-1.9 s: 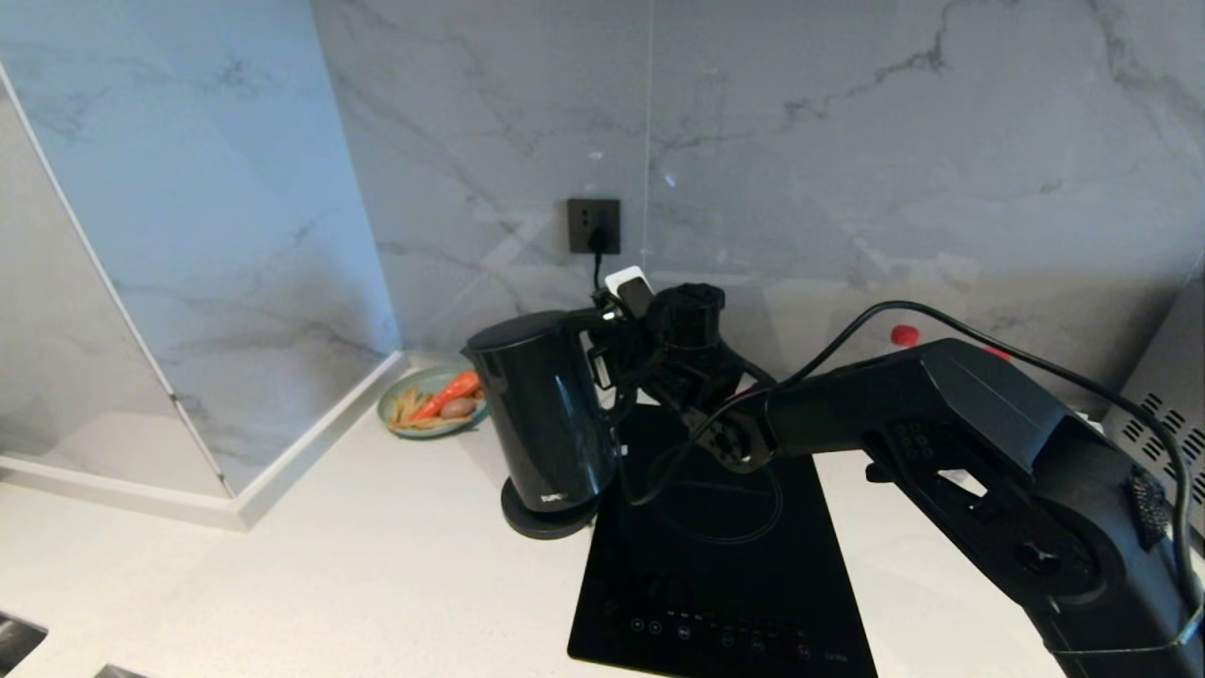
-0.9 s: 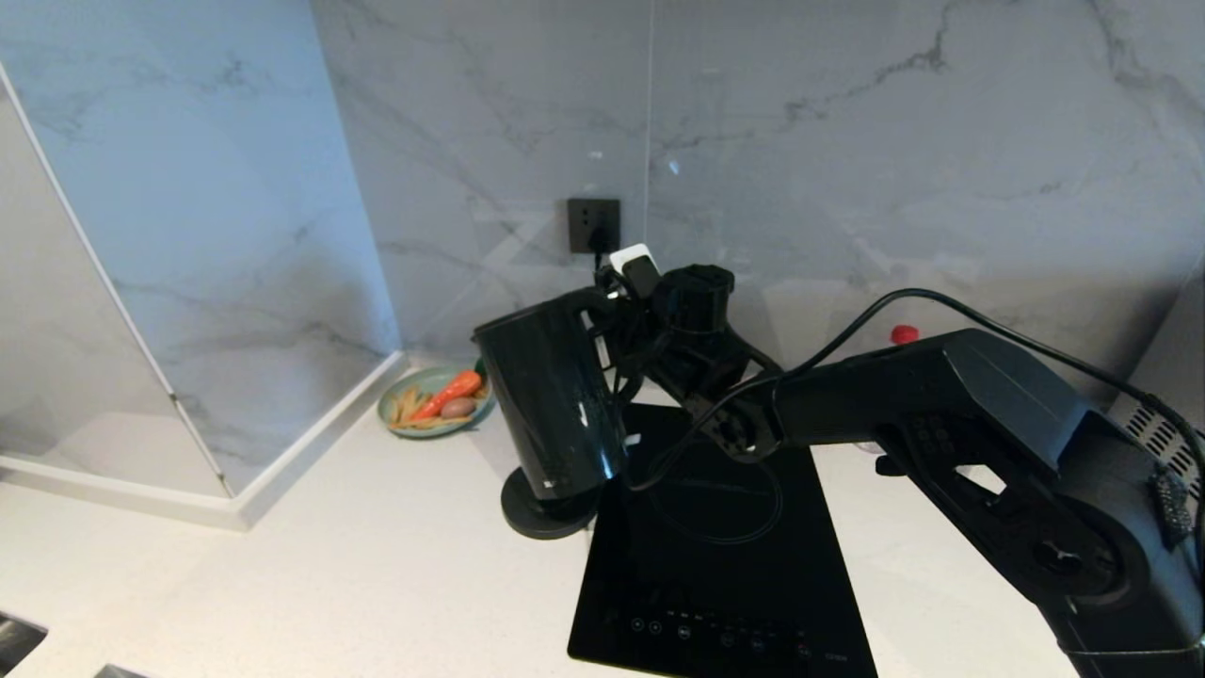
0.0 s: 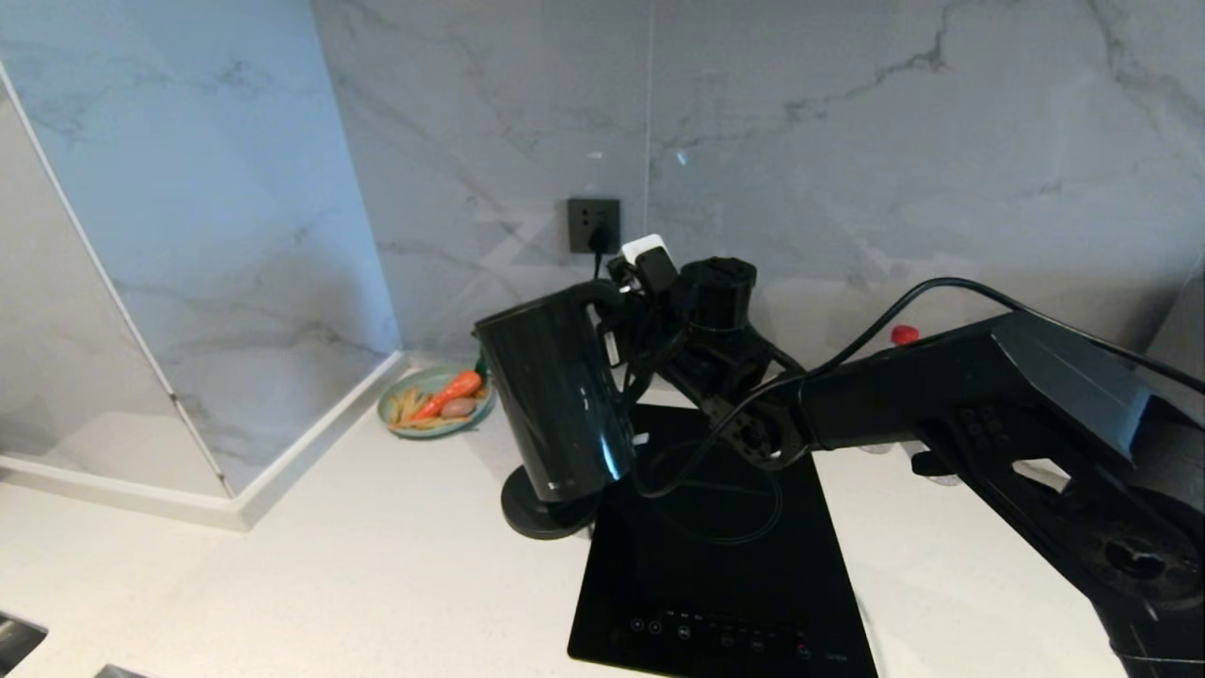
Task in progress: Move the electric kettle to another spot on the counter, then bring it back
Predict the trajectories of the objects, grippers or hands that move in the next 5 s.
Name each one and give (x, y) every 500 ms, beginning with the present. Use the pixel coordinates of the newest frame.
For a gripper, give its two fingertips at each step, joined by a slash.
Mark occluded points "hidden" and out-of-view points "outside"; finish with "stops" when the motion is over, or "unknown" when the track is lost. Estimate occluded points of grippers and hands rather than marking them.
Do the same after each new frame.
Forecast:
black electric kettle: (561, 388) (577, 399) (606, 416) (664, 422) (746, 448) (827, 475) (902, 505) (961, 514) (1007, 478) (1010, 491) (1013, 504)
robot's right gripper: (627, 292)/(630, 291) (648, 295)/(651, 294) (685, 303)/(687, 302) (744, 311)/(747, 310) (830, 335)/(832, 333) (920, 360)/(923, 359) (1003, 391)/(1006, 390) (1077, 408)/(1080, 407) (1132, 384)/(1135, 383) (1151, 400)/(1155, 399) (1135, 450)/(1138, 449)

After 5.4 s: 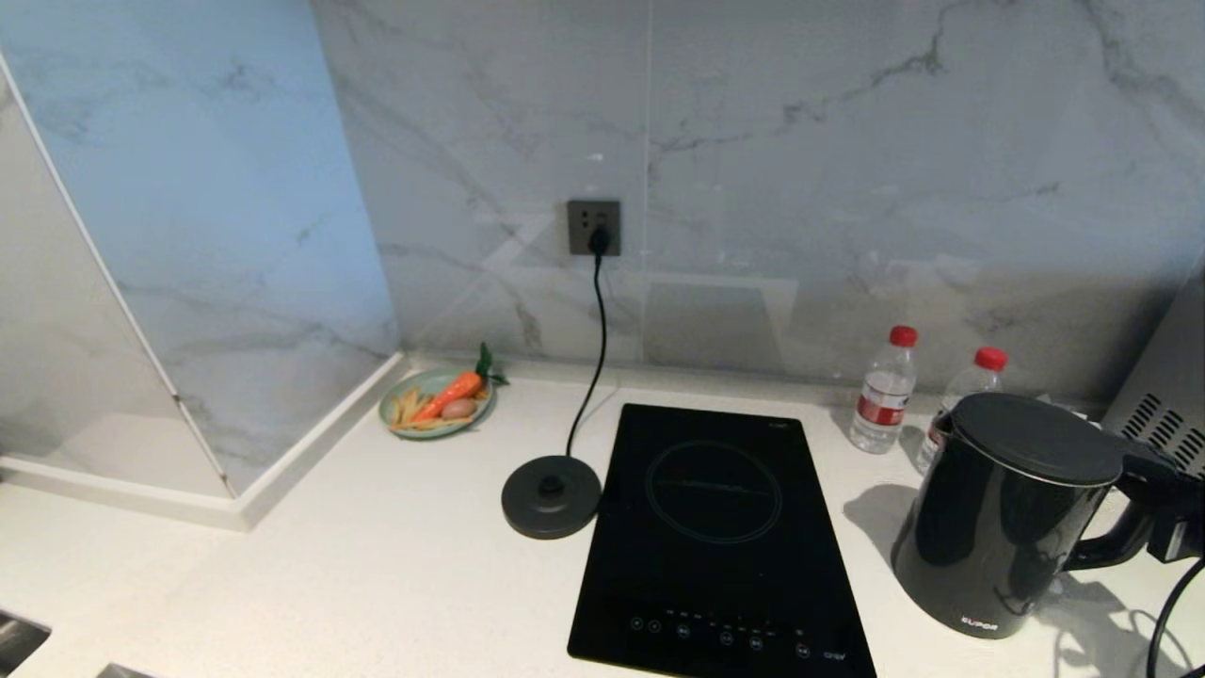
robot's right gripper: (1157, 478)/(1160, 477) (1177, 499)/(1181, 498) (1180, 505)/(1183, 505) (1160, 524)/(1164, 523) (1173, 508)/(1176, 507) (1170, 510)/(1173, 508) outside outside stops

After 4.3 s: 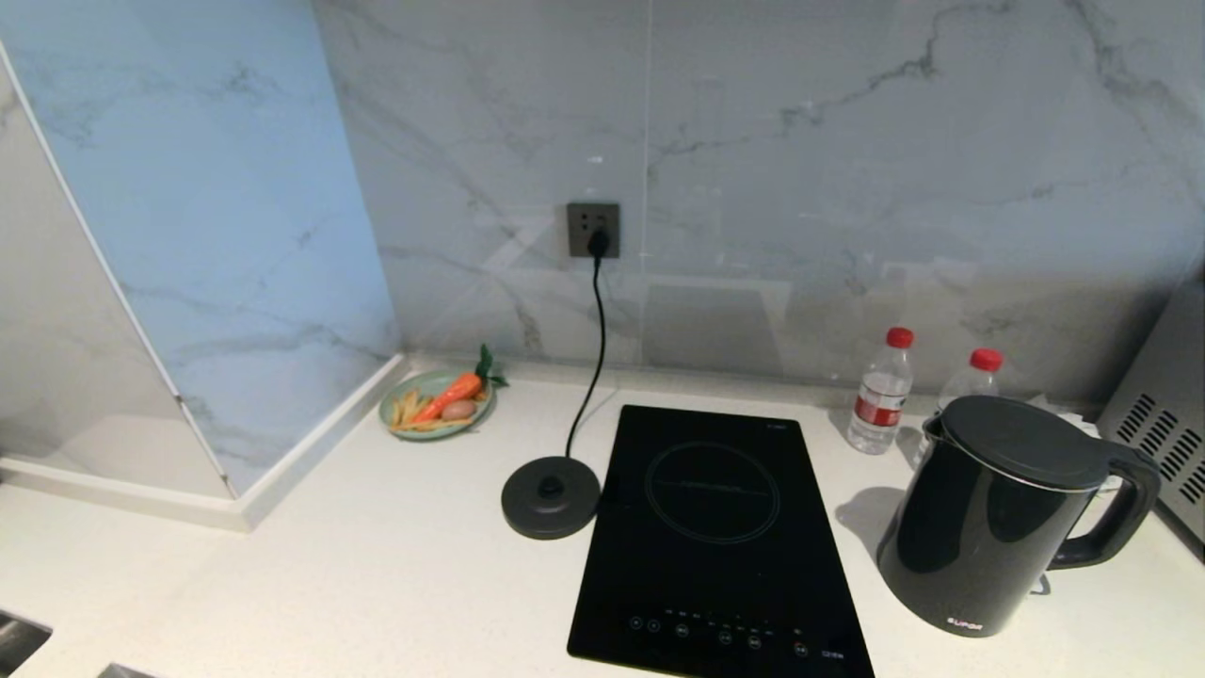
black electric kettle: (1004, 514) (1004, 514) (1004, 514) (1004, 514) (989, 499) (928, 456) (849, 438) (822, 432) (831, 407) (841, 381) (856, 327)

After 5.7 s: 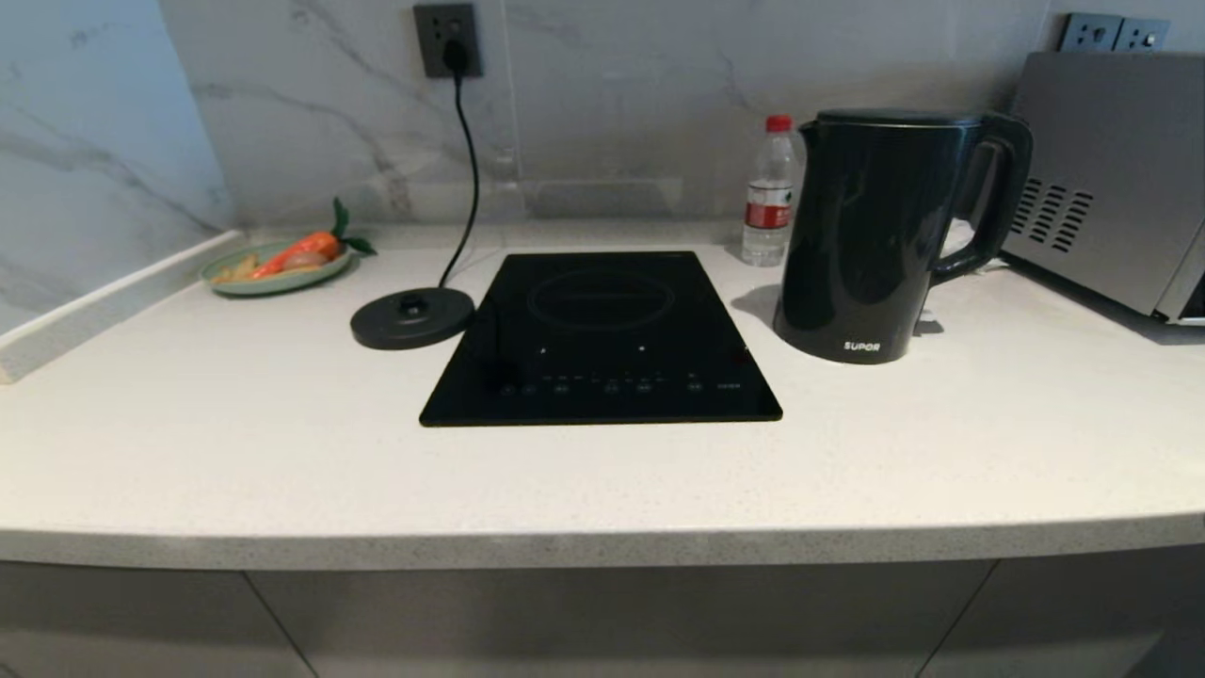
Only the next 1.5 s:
black electric kettle: (887, 232) (894, 210) stops

